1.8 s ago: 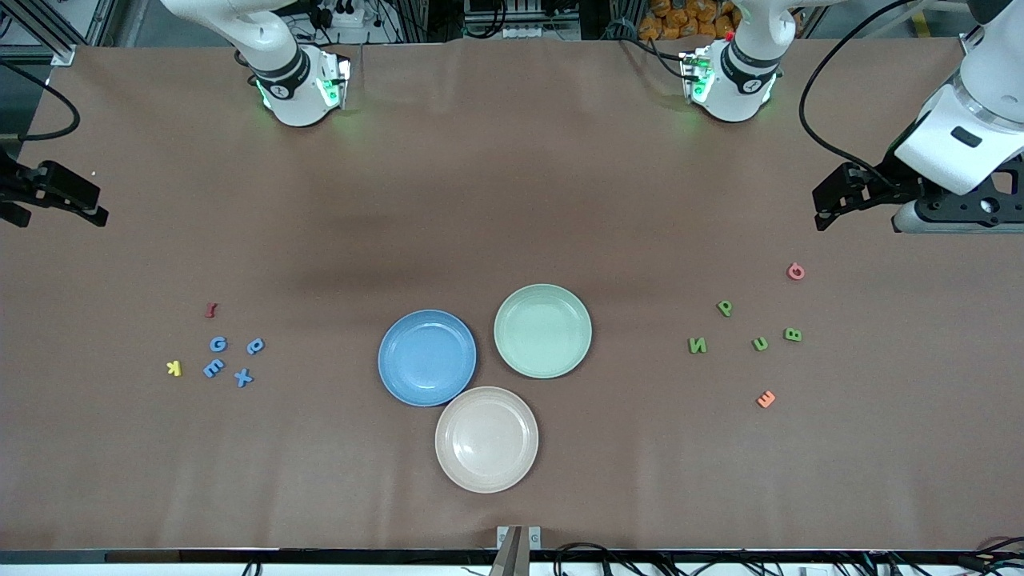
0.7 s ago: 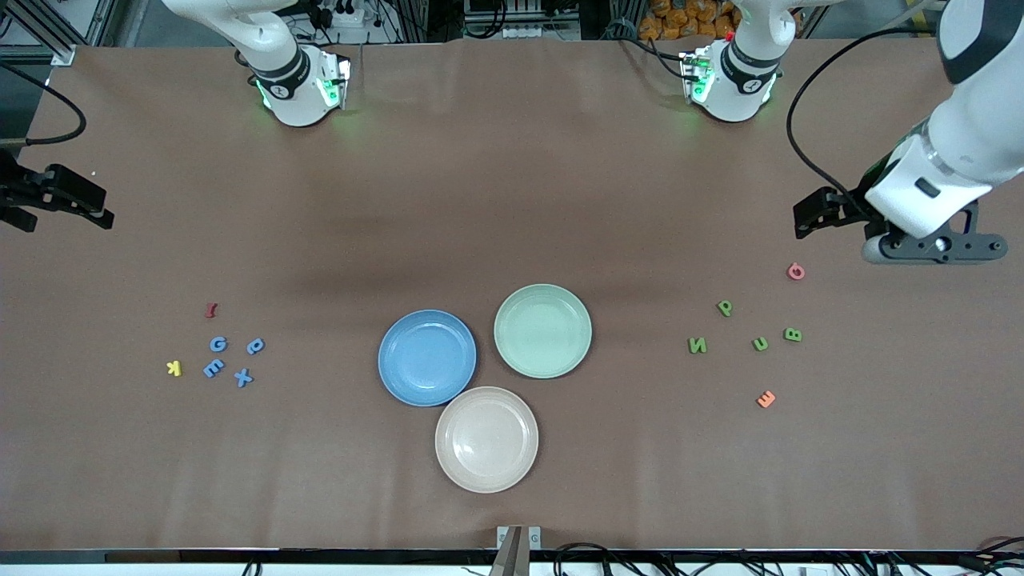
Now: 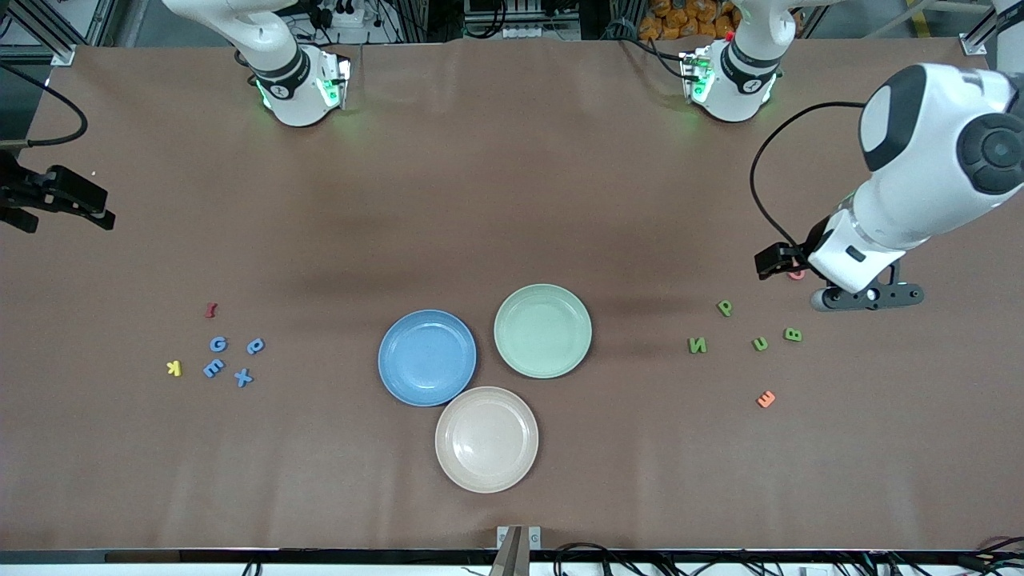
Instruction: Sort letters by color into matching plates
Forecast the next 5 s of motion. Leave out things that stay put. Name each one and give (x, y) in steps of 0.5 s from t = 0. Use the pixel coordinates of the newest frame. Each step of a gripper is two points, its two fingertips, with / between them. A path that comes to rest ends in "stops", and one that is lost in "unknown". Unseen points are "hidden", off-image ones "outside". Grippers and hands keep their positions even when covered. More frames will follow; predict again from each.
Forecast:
robot's left gripper: (762, 275)/(817, 272) (757, 291)/(807, 286) (753, 317)/(798, 306) (741, 332)/(780, 317) (724, 316)/(759, 300) (719, 310)/(751, 291) (717, 318)/(747, 295) (709, 326)/(738, 303) (708, 326)/(738, 303) (708, 325)/(738, 303) (716, 320)/(729, 310)
robot's right gripper: (39, 227)/(109, 223) (42, 228)/(111, 225) (46, 233)/(115, 230) (46, 234)/(115, 231) (47, 240)/(116, 237) (63, 259)/(129, 257) (97, 279)/(157, 278) (124, 278)/(173, 294) (145, 284)/(183, 315) (184, 303)/(204, 343) (219, 318)/(235, 357)

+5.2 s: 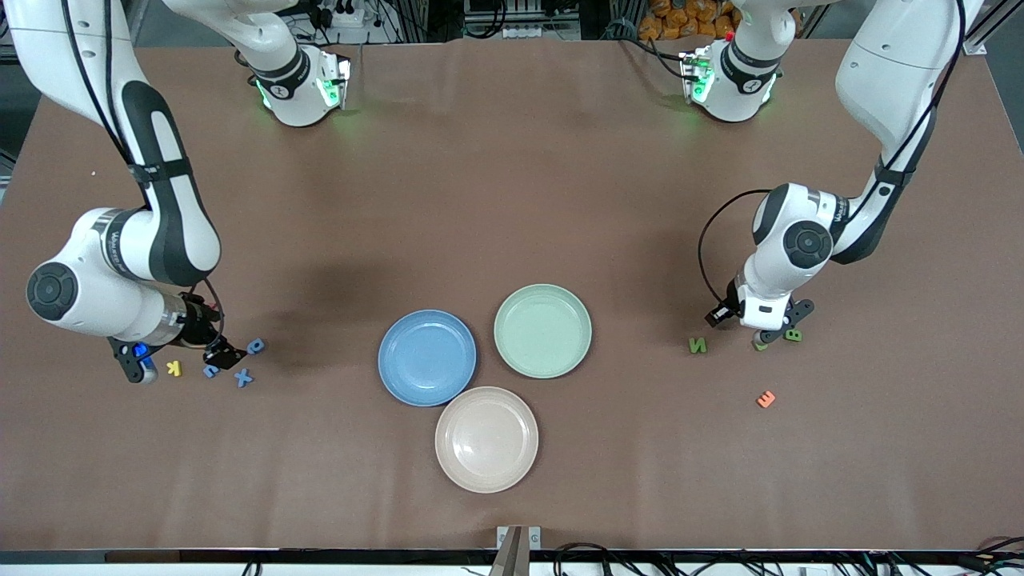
robot's left gripper: (717, 318)/(728, 311) (712, 323)/(721, 316) (698, 332)/(707, 325) (630, 328)/(639, 321) (579, 328)/(588, 321) (558, 329)/(570, 321) (559, 340)/(592, 319) (598, 353)/(636, 335) (643, 360)/(685, 350) (673, 359)/(717, 355) (683, 349)/(725, 344)
robot's right gripper: (222, 319)/(243, 355) (218, 330)/(241, 362) (229, 336)/(250, 367) (236, 336)/(256, 366) (242, 335)/(262, 364) (251, 341)/(264, 359) (255, 346)/(262, 355) (255, 347)/(263, 354) (266, 357)/(276, 361) (290, 365)/(302, 367) (357, 365)/(370, 363)

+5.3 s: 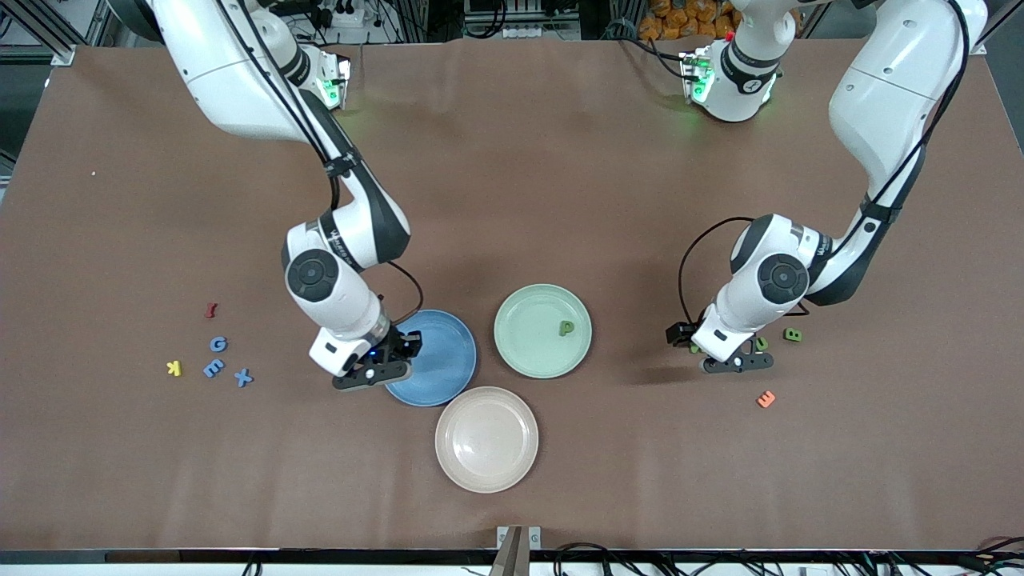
green letter N: (698, 346) (698, 346) (698, 346) hidden hidden (621, 349) (582, 335) (548, 323) (538, 320) stops
robot's left gripper: (675, 343)/(716, 340) (674, 344)/(714, 340) (680, 347)/(717, 344) (684, 349)/(699, 348) (674, 352)/(689, 349) (631, 355)/(645, 351) (582, 344)/(596, 339) (529, 320)/(551, 315) (556, 341)/(596, 328) (628, 364)/(669, 352) (643, 346)/(684, 336)
robot's right gripper: (395, 365)/(408, 362) (414, 360)/(428, 356) (394, 366)/(435, 353) (332, 395)/(376, 379) (251, 396)/(297, 384) (242, 379)/(285, 382) (225, 384)/(269, 373) (215, 388)/(256, 367) (223, 385)/(263, 365) (226, 383)/(262, 366) (234, 382)/(254, 373)

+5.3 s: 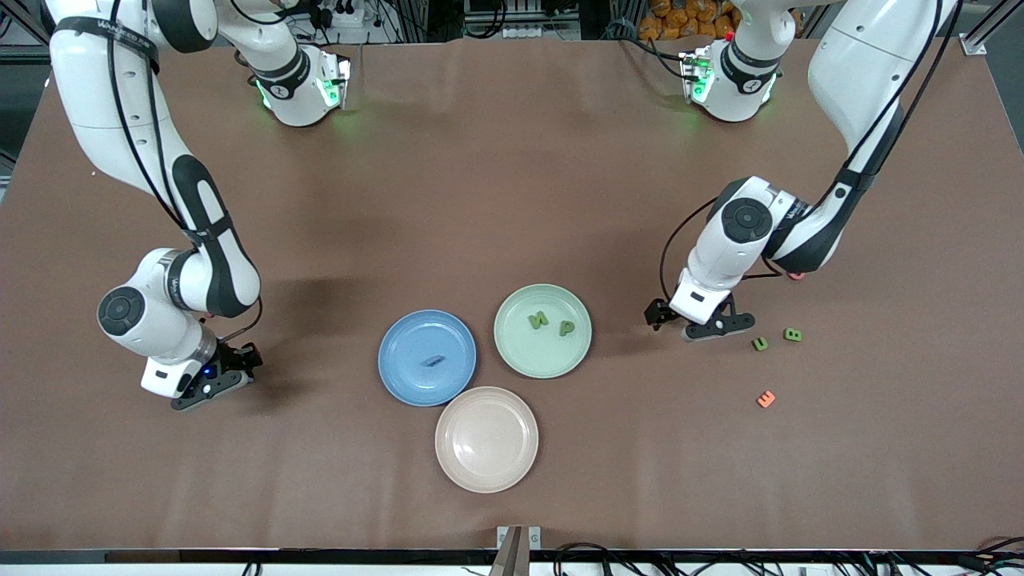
blue letter X: hidden hidden hidden (270, 382) (334, 378) hidden (424, 352) stops
robot's left gripper: (657, 328)/(697, 320) (707, 337)/(748, 328) (736, 343)/(776, 330) (734, 354)/(772, 339) (747, 356)/(784, 338) (750, 356)/(786, 338) (742, 356)/(777, 338) (739, 355)/(774, 337) (744, 352)/(757, 346) (738, 353)/(748, 348) (674, 360)/(685, 355)
robot's right gripper: (237, 382)/(254, 374) (241, 383)/(254, 376) (248, 383)/(260, 377) (269, 385)/(282, 382) (339, 377)/(352, 376) (398, 359)/(410, 359) (406, 350)/(434, 350) (351, 366)/(393, 360) (269, 374)/(312, 367) (236, 364)/(273, 376) (221, 354)/(248, 382)

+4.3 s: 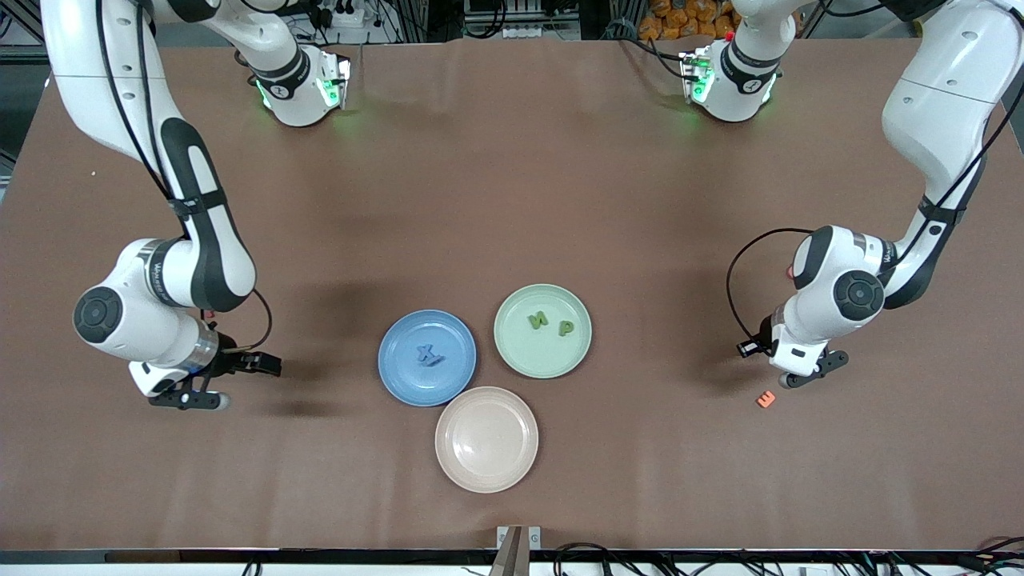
blue letter E: hidden hidden hidden hidden hidden hidden (213, 368) (213, 368) (220, 373) (259, 383) (301, 390)
robot's left gripper: (745, 352)/(755, 347) (704, 358)/(714, 353) (634, 354)/(644, 348) (561, 330)/(571, 325) (530, 319)/(547, 311) (538, 333)/(576, 316) (602, 352)/(641, 335) (646, 356)/(687, 342) (669, 339)/(710, 326) (693, 325)/(737, 317) (733, 330)/(778, 328)
robot's right gripper: (238, 369)/(279, 372) (230, 356)/(259, 382) (216, 350)/(242, 378) (201, 347)/(229, 372) (206, 351)/(234, 375) (210, 355)/(234, 374) (212, 361)/(227, 371) (213, 363)/(224, 370) (215, 366)/(226, 369) (253, 383)/(266, 383) (315, 390)/(328, 387)

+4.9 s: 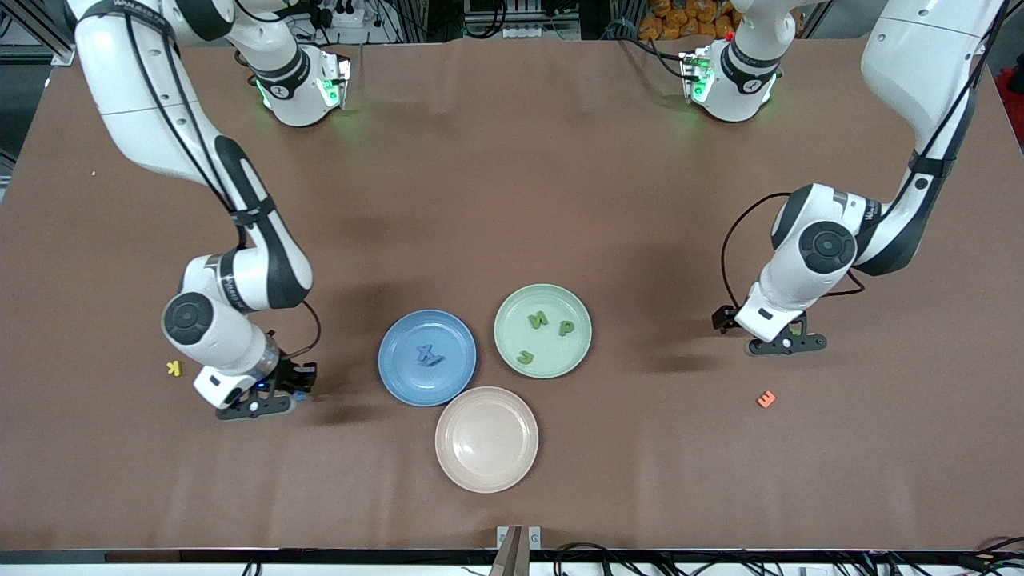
blue letter E: (301, 390) hidden hidden (458, 355) stops
robot's left gripper: (725, 331)/(769, 327) (762, 335)/(806, 337) (775, 334)/(819, 340) (768, 331)/(809, 339) (768, 332)/(809, 340) (785, 338)/(807, 342) (781, 341)/(797, 343) (754, 351)/(770, 351) (692, 354)/(708, 353) (618, 345)/(633, 341) (570, 343)/(585, 338)
robot's right gripper: (297, 391)/(310, 389) (358, 381)/(371, 377) (421, 359)/(433, 355) (411, 362)/(443, 349) (345, 382)/(386, 360) (246, 390)/(288, 368) (196, 378)/(236, 354) (194, 361)/(232, 341) (195, 354)/(234, 334) (207, 350)/(231, 338) (213, 348)/(227, 341)

